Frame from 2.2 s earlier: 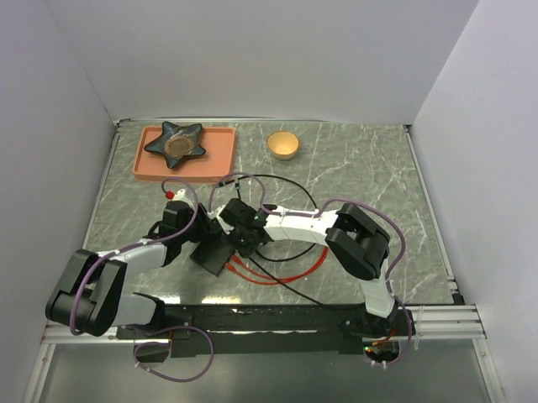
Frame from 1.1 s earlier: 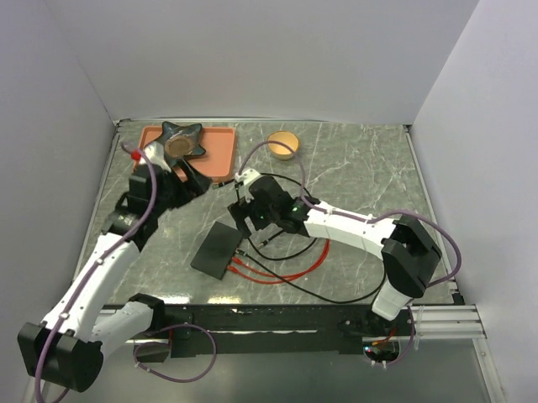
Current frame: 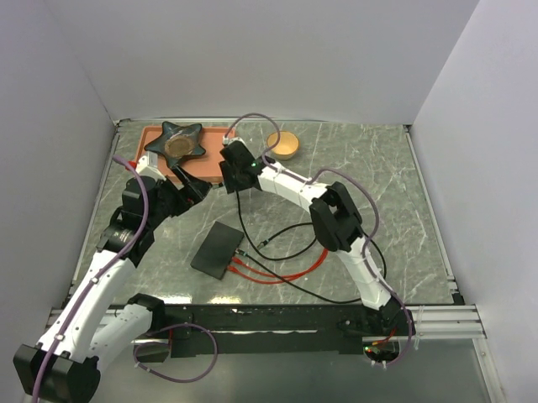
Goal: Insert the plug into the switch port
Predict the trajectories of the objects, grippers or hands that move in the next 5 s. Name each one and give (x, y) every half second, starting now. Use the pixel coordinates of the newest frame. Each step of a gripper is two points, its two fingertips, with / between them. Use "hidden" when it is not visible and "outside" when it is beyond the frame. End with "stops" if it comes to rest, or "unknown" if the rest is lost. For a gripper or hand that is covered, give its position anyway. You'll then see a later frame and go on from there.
black cable with plugs: (274, 215) (275, 215) (280, 222) (285, 231) (291, 239) (292, 241) (290, 242) (290, 242) (289, 241) stops
robot's left gripper: (190, 196)/(210, 183) (190, 197)/(210, 185) (189, 196)/(209, 184) (197, 195)/(216, 185) (217, 210)/(231, 203) (220, 225)/(231, 218) (245, 231)/(258, 226) (258, 230)/(259, 230) (258, 225)/(259, 225) (253, 222)/(253, 222) (248, 218)/(249, 218)
robot's right gripper: (230, 190)/(242, 186) (238, 195)/(241, 194) (245, 200)/(245, 200) (259, 187)/(259, 187) (264, 239)/(264, 239) (265, 241)/(265, 241) (260, 243)/(260, 243) (262, 243)/(262, 243) (257, 245)/(270, 233) (254, 250)/(266, 232) (256, 249)/(266, 232)

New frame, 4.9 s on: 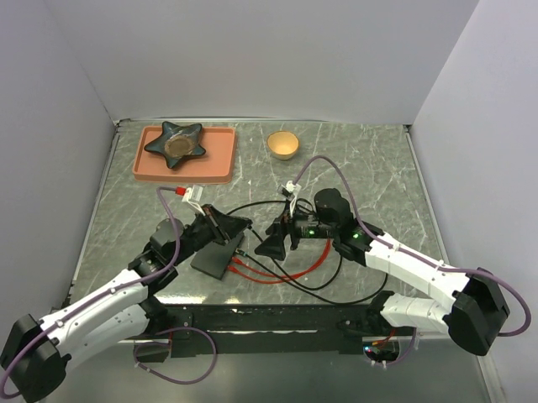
black cable with plugs: (287, 238) (284, 238) (284, 238) (284, 238) (285, 237) (306, 237) (350, 238) (382, 243) (376, 244) (363, 250) (351, 249)
robot's left gripper: (249, 219)/(250, 220) (245, 222)/(246, 223) (247, 224)/(247, 225) (246, 224)/(246, 225) (245, 223)/(246, 224) (236, 220)/(247, 227) (233, 222)/(247, 226) (234, 223)/(248, 226) (226, 219)/(245, 218) (210, 215)/(233, 206) (197, 234)/(217, 221)
robot's right gripper: (255, 249)/(265, 232) (252, 251)/(258, 236) (245, 240)/(249, 231) (244, 233)/(245, 231) (245, 232)/(245, 230) (268, 227)/(270, 225) (332, 202)/(335, 202) (378, 190)/(381, 191) (332, 198)/(335, 198) (289, 220)/(291, 219) (266, 255)/(268, 253)

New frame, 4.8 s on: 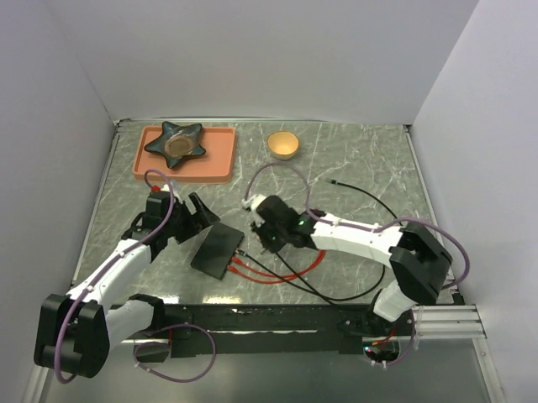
black cable with plugs: (353, 249) (348, 248) (343, 246) (338, 246) (331, 244) (330, 244) (328, 243) (326, 243) stops
robot's right gripper: (266, 245)/(267, 243) (270, 263)/(272, 261) (270, 235)/(272, 233) (268, 240)/(270, 238) (261, 248)/(263, 246) (255, 251)/(256, 248) (253, 249)/(255, 246) (249, 247)/(251, 245) (246, 247)/(247, 245) stops

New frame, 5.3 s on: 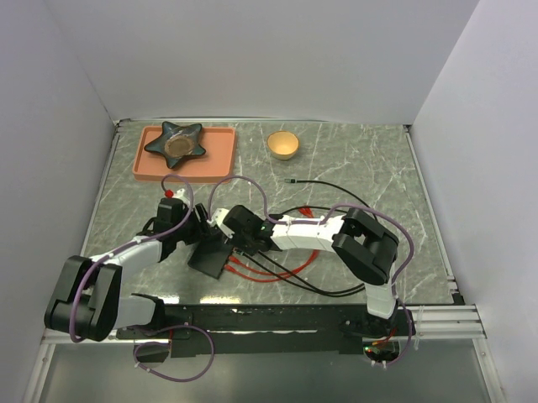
black network switch: (213, 251) (215, 251) (217, 250) (220, 251) (221, 253) (223, 254) stops
black cable with plugs: (323, 241) (323, 241) (324, 240) (324, 240) (324, 239) (324, 231) (324, 225) stops
black cable with plugs: (317, 252) (318, 251) (319, 249) (319, 248) (319, 248) (319, 241) (318, 236) stops
robot's left gripper: (206, 234)/(220, 229) (209, 234)/(223, 230) (213, 234)/(227, 232) (215, 235)/(230, 233) (215, 238)/(230, 237) (213, 238)/(231, 237) (204, 237)/(226, 230) (196, 218)/(219, 211) (189, 216)/(211, 209) (186, 216)/(208, 208) (178, 215)/(201, 206)
robot's right gripper: (245, 247)/(247, 245) (246, 247)/(247, 244) (250, 246)/(251, 244) (251, 247)/(252, 245) (251, 247)/(252, 245) (251, 243)/(252, 241) (232, 231)/(245, 213) (246, 226)/(267, 206) (280, 231)/(303, 211) (284, 235)/(307, 215) (282, 229)/(306, 212)

